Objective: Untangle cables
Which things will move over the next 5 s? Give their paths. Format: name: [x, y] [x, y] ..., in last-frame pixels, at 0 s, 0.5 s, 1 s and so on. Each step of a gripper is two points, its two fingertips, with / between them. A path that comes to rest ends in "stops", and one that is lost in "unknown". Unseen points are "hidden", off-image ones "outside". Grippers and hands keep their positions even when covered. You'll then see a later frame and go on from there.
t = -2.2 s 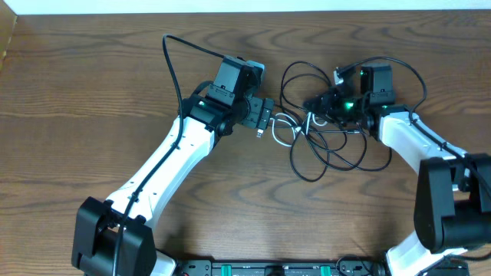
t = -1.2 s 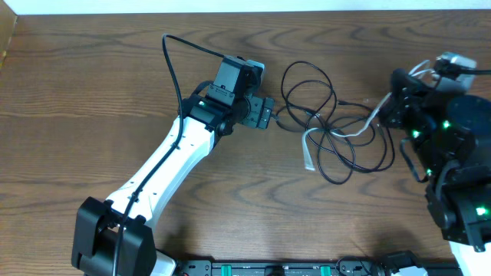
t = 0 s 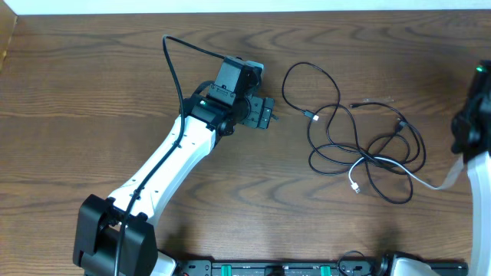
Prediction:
white cable: [407, 172] [397, 163] [397, 163] [397, 163] [399, 154] [404, 112] [409, 70] [432, 46] [463, 56] [473, 83] [485, 118]
plain black cable: [366, 149] [366, 149] [366, 149] [366, 149] [365, 148] [360, 142] [356, 135] [353, 132] stops
right gripper: [456, 147]/[462, 153] [430, 117]/[447, 142] [390, 133]/[414, 147] [376, 153]/[384, 166] [385, 146]/[391, 156] [406, 97]/[411, 106] [426, 47]/[431, 55] [439, 17]/[443, 25] outside outside outside

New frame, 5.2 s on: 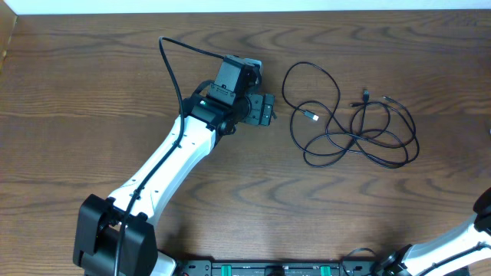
white cable: [489, 132] [485, 142] [484, 143] [484, 143] hidden hidden hidden [484, 143] stops
black cable with silver USB plug: [345, 121] [345, 121] [345, 121] [345, 121] [345, 121] [345, 121] [345, 122] [344, 123] [345, 118] [334, 110] [294, 92]
plain black cable: [353, 132] [353, 132] [353, 132] [353, 132] [353, 132] [353, 132] [351, 134] [347, 138] [344, 112] [332, 82] [303, 57]
left gripper: [276, 118]/[275, 115] [276, 118]/[275, 115] [276, 118]/[274, 115] [274, 122]/[272, 119] [266, 126]/[265, 122] [254, 124]/[253, 120] [247, 123]/[245, 118] stops
right gripper: outside outside outside [414, 79]/[420, 84] [354, 101]/[361, 107] [340, 124]/[349, 133] [334, 140]/[342, 149] [338, 146]/[342, 150] [337, 99]/[342, 104] [333, 51]/[338, 56] [325, 11]/[329, 17]

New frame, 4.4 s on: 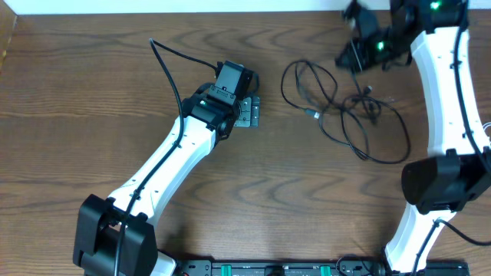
black cable with silver USB plug: [345, 115] [290, 88] [303, 100] [307, 100] [306, 101] [304, 103] [300, 107] [292, 113] [284, 118] [279, 120] [260, 125]
plain black cable: [342, 90] [290, 48] [328, 76] [328, 77] [324, 78] [314, 80] [306, 84] [300, 90] [294, 95] [295, 94] [290, 89]
left gripper: [247, 123]/[245, 118] [247, 123]/[245, 118] [247, 123]/[245, 118] [248, 122]/[246, 117] [250, 120]/[250, 107] [253, 115]/[257, 84] [254, 110]/[260, 72] [254, 105]/[258, 75] [253, 99]/[256, 78] [242, 106]/[245, 99] [221, 121]/[223, 116]
right gripper: [336, 61]/[341, 67] [319, 9]/[324, 15] [336, 16]/[340, 21] [335, 16]/[340, 21] [329, 20]/[333, 25] [315, 30]/[318, 35] [303, 37]/[306, 42] [295, 41]/[298, 46] [287, 45]/[290, 51] [295, 41]/[298, 47] [313, 35]/[315, 40]

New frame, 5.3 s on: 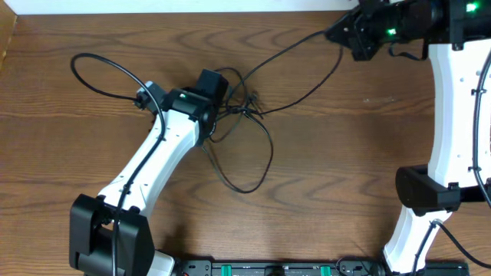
black cable with silver USB plug: [236, 132] [220, 129] [207, 132] [201, 133] [201, 133] [201, 133] [201, 133] [201, 133] [203, 132] [206, 131] [210, 129]
plain black cable: [281, 84] [338, 78] [303, 133] [287, 158] [287, 158] [287, 159] [286, 160] [282, 164] [292, 160] [311, 151] [329, 141]
left gripper: [206, 123]/[207, 118] [184, 124]/[186, 120] [167, 128]/[169, 124] [160, 130]/[161, 126] stops
right gripper: [325, 32]/[328, 38] [437, 38]/[441, 44] outside [370, 58]/[376, 64] [335, 83]/[347, 87] [278, 123]/[298, 125] [234, 153]/[259, 154] [243, 141]/[255, 145] [275, 129]/[281, 134] [323, 117]/[328, 123] [370, 104]/[374, 112]

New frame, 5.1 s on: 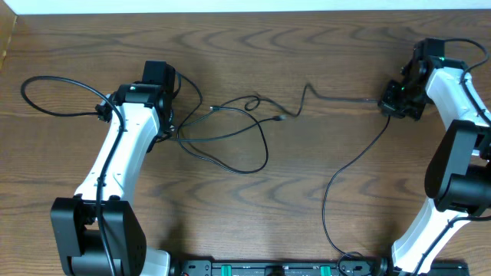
black cable with silver USB plug: [210, 129] [210, 129] [209, 130] [209, 130] [209, 130] [210, 131] [211, 131] [212, 132] [209, 132] [197, 131] [189, 128]
plain black cable: [333, 140] [328, 146] [323, 152] [322, 153] [322, 153] [331, 154] [341, 155] [351, 156] [348, 155] [324, 157] [307, 159]
left gripper: [161, 130]/[163, 126] [161, 130]/[163, 126] [161, 130]/[163, 126] [161, 130]/[163, 126] [161, 130]/[163, 126] [161, 130]/[163, 126] [161, 130]/[163, 126] [161, 130]/[163, 126] [160, 123]/[161, 118] [142, 101]/[144, 96] [133, 79]/[134, 74]
right gripper: [380, 102]/[384, 110] [345, 97]/[353, 104] [311, 92]/[322, 98] [265, 121]/[278, 126] [269, 133]/[276, 136] [298, 127]/[305, 131] [334, 116]/[341, 121] [370, 106]/[377, 112] [342, 105]/[349, 109] [336, 105]/[343, 109] [335, 106]/[342, 110]

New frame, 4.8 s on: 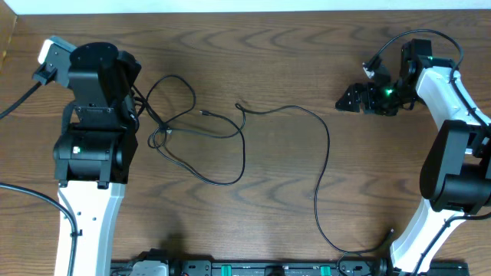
black cable with silver USB plug: [189, 130] [189, 128] [196, 132] [200, 132] [208, 129] [221, 119] [224, 115] stops
left gripper: [129, 86]/[130, 81] [139, 75]/[140, 71] [164, 83]/[166, 78] [179, 80]/[180, 76] [188, 81]/[190, 72] [182, 95]/[187, 73] [181, 108]/[189, 81] [188, 116]/[198, 87] [193, 123]/[206, 92] stops
right gripper: [335, 106]/[342, 110] [325, 114]/[335, 120] [253, 115]/[255, 145] [219, 114]/[221, 131] [205, 106]/[207, 112] [246, 86]/[249, 91] [266, 79]/[269, 85] [255, 88]/[260, 94] [242, 96]/[253, 104] [228, 98]/[252, 112] [226, 99]/[241, 111]

